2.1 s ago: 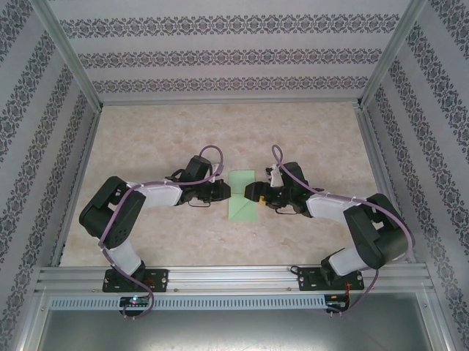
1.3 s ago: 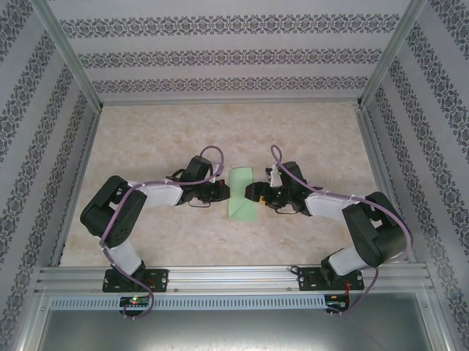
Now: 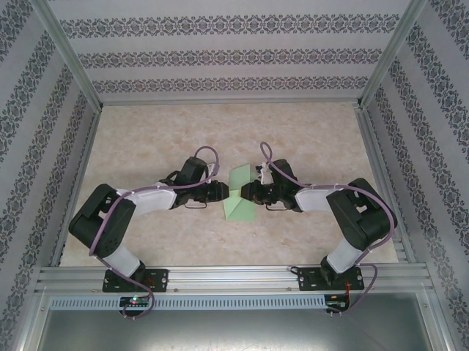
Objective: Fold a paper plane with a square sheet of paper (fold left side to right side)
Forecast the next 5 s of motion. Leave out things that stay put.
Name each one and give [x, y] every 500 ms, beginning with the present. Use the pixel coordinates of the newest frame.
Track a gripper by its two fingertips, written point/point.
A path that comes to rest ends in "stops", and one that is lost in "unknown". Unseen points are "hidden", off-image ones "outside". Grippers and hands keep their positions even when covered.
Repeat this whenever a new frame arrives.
light green paper sheet: [240, 194] [247, 161] [246, 136] [235, 135] [223, 134] [216, 139] [217, 153] [217, 165] [217, 176] [218, 187] [223, 189]
robot's left gripper: [224, 194]/[229, 193] [199, 177]/[217, 171] [197, 164]/[209, 158] [202, 159]/[210, 156] [207, 154]/[212, 153] [210, 154]/[211, 154] [210, 166]/[210, 166] [208, 181]/[208, 181] [207, 183]/[207, 183] [217, 197]/[218, 197] [228, 198]/[235, 201]
robot's right gripper: [239, 194]/[242, 195] [250, 172]/[250, 172] [251, 136]/[251, 136] [232, 134]/[232, 134] [224, 139]/[224, 139] [224, 142]/[224, 142] [253, 147]/[259, 149] [297, 160]/[319, 168] [309, 164]/[332, 174] [315, 170]/[340, 180] [313, 172]/[338, 183]

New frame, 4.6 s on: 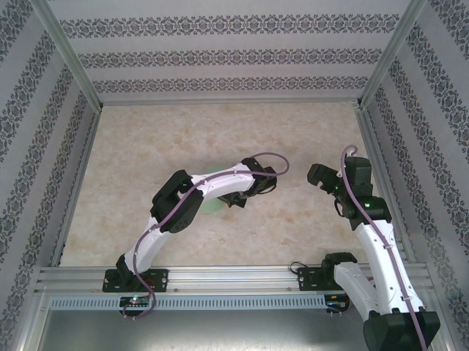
robot's left gripper: [220, 197]/[221, 198] [230, 198]/[238, 201] [217, 182]/[230, 182] [199, 192]/[212, 188] [193, 192]/[209, 187] [196, 195]/[212, 189] [200, 193]/[216, 186] [207, 195]/[219, 189] [208, 197]/[221, 191] [212, 196]/[221, 191] [215, 194]/[218, 191]
robot's right gripper: [315, 170]/[340, 181] [311, 173]/[336, 183] [281, 178]/[298, 184] [238, 165]/[248, 167] [229, 161]/[237, 164] [225, 165]/[233, 167] [226, 170]/[234, 172] stops

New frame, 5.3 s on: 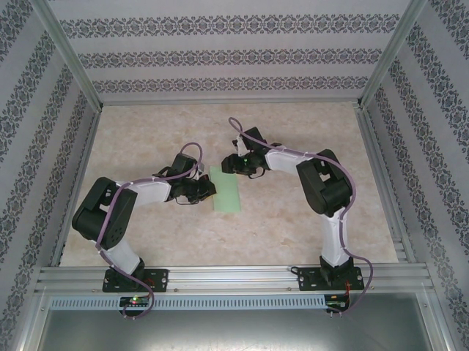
robot's left gripper: [216, 193]/[216, 193] [216, 194]/[217, 194] [216, 195]/[216, 195] [217, 195]/[218, 195] [214, 197]/[218, 195] [201, 183]/[208, 180] [225, 174]/[228, 173] [226, 182]/[228, 182] stops
robot's right gripper: [224, 169]/[234, 170] [235, 193]/[248, 186] [225, 225]/[235, 208] [216, 216]/[222, 205] [219, 211]/[219, 210] [221, 209]/[221, 209] [222, 206]/[222, 205] [226, 203]/[226, 202] [233, 198]/[233, 197] stops

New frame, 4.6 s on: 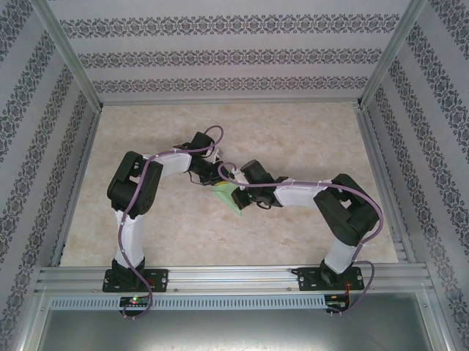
robot's left gripper: [227, 183]/[229, 182] [227, 183]/[229, 182] [228, 183]/[230, 182] [228, 183]/[230, 182] [228, 183]/[230, 182] [228, 183]/[230, 182] [228, 183]/[232, 181] [223, 168]/[226, 167] [223, 187]/[224, 186] [225, 195]/[227, 194] [224, 198]/[225, 197]

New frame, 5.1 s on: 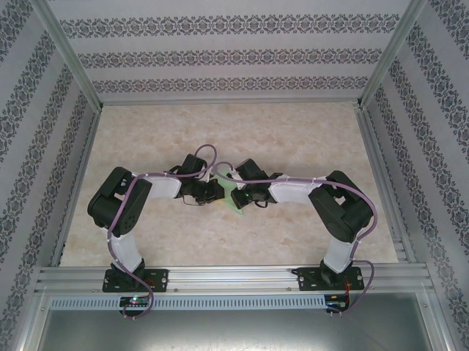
robot's left gripper: [224, 198]/[225, 197] [224, 198]/[225, 198] [224, 198]/[225, 198] [223, 198]/[225, 197] [224, 198]/[225, 198] [223, 198]/[225, 197] [224, 198]/[225, 197] [224, 198]/[225, 197] [222, 197]/[225, 196] [228, 196]/[230, 196] [234, 204]/[236, 204]
robot's right gripper: [235, 198]/[235, 198] [238, 189]/[242, 187] [230, 204]/[232, 204] [230, 207]/[233, 207] [233, 211]/[235, 211] [235, 214]/[235, 214] [235, 217]/[235, 217] [235, 211]/[236, 211] [238, 215]/[239, 215] stops

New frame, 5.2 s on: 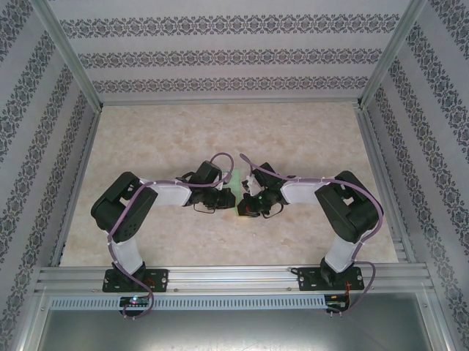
robot's left gripper: [234, 205]/[235, 205] [233, 204]/[235, 204] [217, 193]/[219, 193] [208, 178]/[211, 177] [224, 197]/[227, 197] [228, 199]/[231, 199] [229, 199]/[231, 199] [229, 199]/[231, 199] [230, 198]/[232, 198] [229, 186]/[235, 185] [209, 191]/[219, 188]
robot's right gripper: [239, 215]/[239, 215] [240, 215]/[240, 215] [240, 215]/[240, 215] [240, 215]/[240, 215] [240, 214]/[240, 214] [241, 214]/[242, 214] [244, 213]/[245, 213] [240, 211]/[241, 211] [246, 218]/[246, 218] [245, 198]/[250, 199] [237, 192]/[243, 192]

